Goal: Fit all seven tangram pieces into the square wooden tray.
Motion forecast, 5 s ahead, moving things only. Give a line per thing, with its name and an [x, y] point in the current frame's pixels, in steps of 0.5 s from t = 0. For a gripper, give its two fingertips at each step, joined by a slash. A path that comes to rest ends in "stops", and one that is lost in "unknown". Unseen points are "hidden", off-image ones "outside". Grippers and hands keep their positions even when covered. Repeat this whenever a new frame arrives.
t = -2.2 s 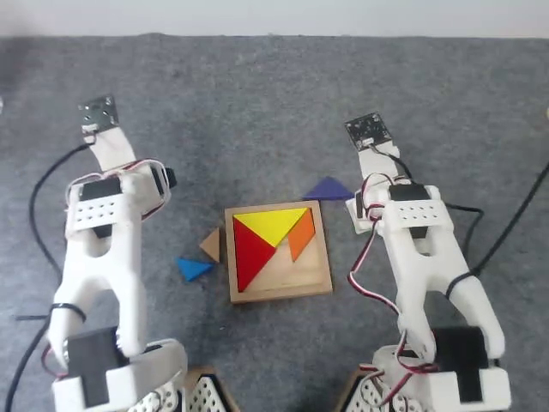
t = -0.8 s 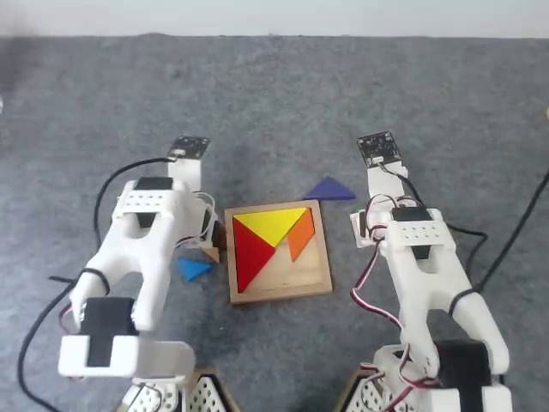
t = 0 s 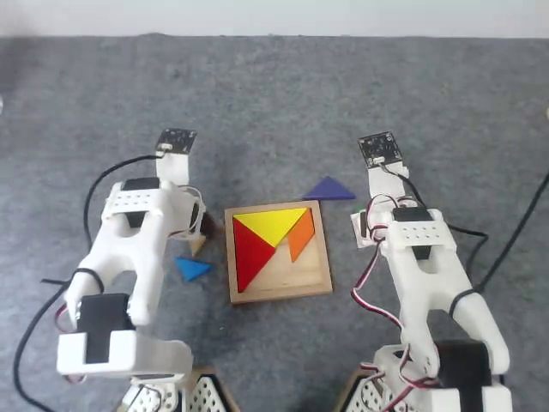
small tan triangle: [196, 242] [196, 242] [196, 243] [196, 240] [195, 222] [243, 244] [273, 255] [284, 261] stops
left gripper: [176, 227]/[210, 231] [184, 223]/[218, 233] [186, 231]/[214, 244] [186, 231]/[210, 243] [186, 212]/[207, 221] [234, 235]/[255, 248] [264, 248]/[286, 259] [273, 252]/[306, 264] [238, 197]/[275, 201] [186, 186]/[225, 175] [165, 182]/[202, 166]
right gripper: [379, 236]/[389, 233] [379, 236]/[389, 233] [379, 236]/[389, 233] [379, 236]/[389, 233] [379, 236]/[389, 233] [388, 245]/[398, 242] [390, 249]/[401, 247] [390, 251]/[401, 248] [388, 252]/[398, 249] [331, 250]/[340, 246] [302, 267]/[311, 261]

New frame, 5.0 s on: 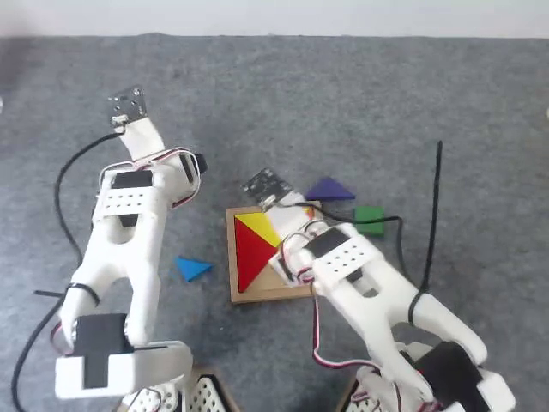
right gripper: [303, 266]/[311, 260] [299, 267]/[308, 261] [301, 253]/[310, 247] [309, 245]/[317, 239] [308, 253]/[316, 247] [299, 259]/[308, 253] [313, 253]/[322, 247] [321, 254]/[330, 248] [305, 237]/[319, 237] [301, 234]/[323, 241] [301, 236]/[326, 244]

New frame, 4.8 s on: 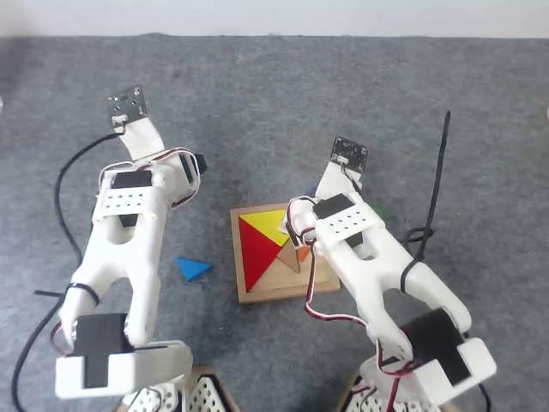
small tan triangle: [290, 256] [289, 256] [287, 259] [282, 267] [285, 267] [290, 266] stops
orange parallelogram: [309, 234] [307, 234] [305, 236] [306, 241] [316, 241] [348, 243] [400, 251] stops
right gripper: [302, 236]/[328, 244] [299, 235]/[324, 243] [295, 235]/[319, 244] [294, 239]/[318, 247] [305, 238]/[328, 244] [338, 242]/[361, 240] [394, 254]/[416, 244] [406, 251]/[426, 242] [400, 248]/[420, 239] [391, 248]/[410, 239] [382, 248]/[401, 239]

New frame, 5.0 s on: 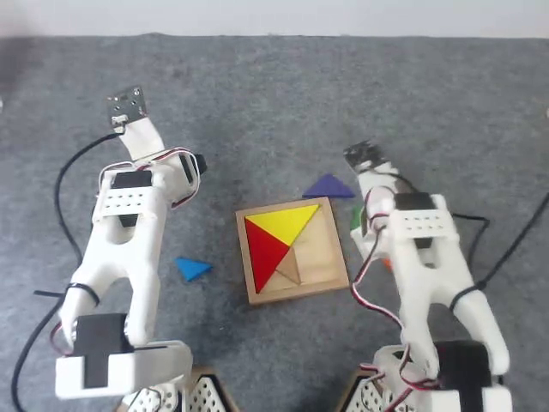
orange parallelogram: [401, 250] hidden hidden hidden hidden [420, 259] [424, 256] hidden hidden hidden hidden
right gripper: [382, 248]/[401, 239] [370, 253]/[388, 243] [366, 260]/[384, 250] [380, 263]/[397, 253] [400, 263]/[417, 253] [406, 264]/[429, 253] [412, 259]/[435, 247] [396, 262]/[415, 250] [395, 265]/[414, 252] [417, 262]/[437, 249] [438, 260]/[460, 245]

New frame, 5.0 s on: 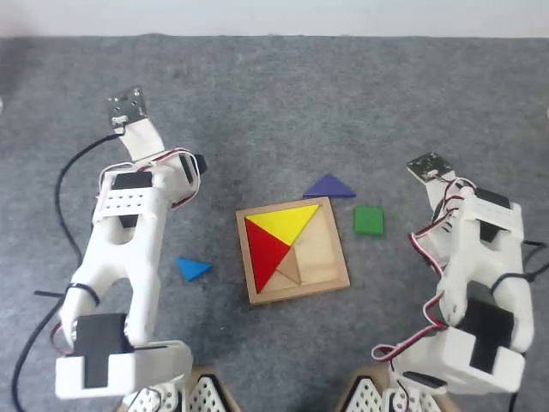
orange parallelogram: hidden hidden [480, 246] [489, 243] hidden [489, 257] [486, 276] [487, 276] [489, 276] [491, 271] [493, 266]
right gripper: [438, 260]/[460, 245] [443, 256]/[466, 241] [447, 251]/[480, 230] [456, 239]/[492, 219] [471, 238]/[506, 218] [476, 229]/[513, 215] [465, 278]/[498, 255] [474, 276]/[507, 253] [471, 278]/[506, 255] [474, 274]/[506, 254] [478, 271]/[506, 253]

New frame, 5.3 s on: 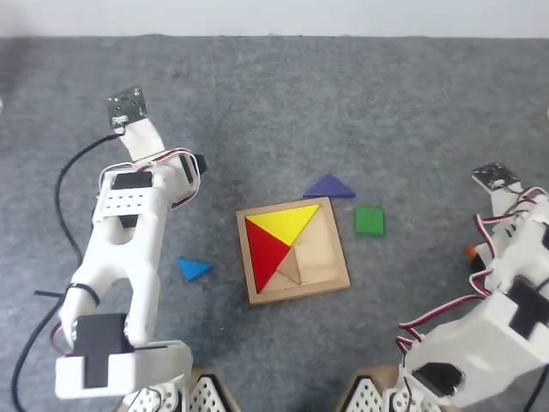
orange parallelogram: [494, 264] [487, 232] [480, 232] [469, 230] [467, 228] hidden hidden hidden [521, 240] [523, 240] hidden
right gripper: [479, 269]/[506, 252] [479, 231]/[504, 224] [471, 227]/[496, 220] [447, 224]/[480, 216] [447, 219]/[478, 212] [462, 225]/[494, 218] [499, 236]/[531, 229] [507, 238]/[539, 230] [501, 237]/[533, 230] [507, 238]/[539, 230] [512, 239]/[544, 231]

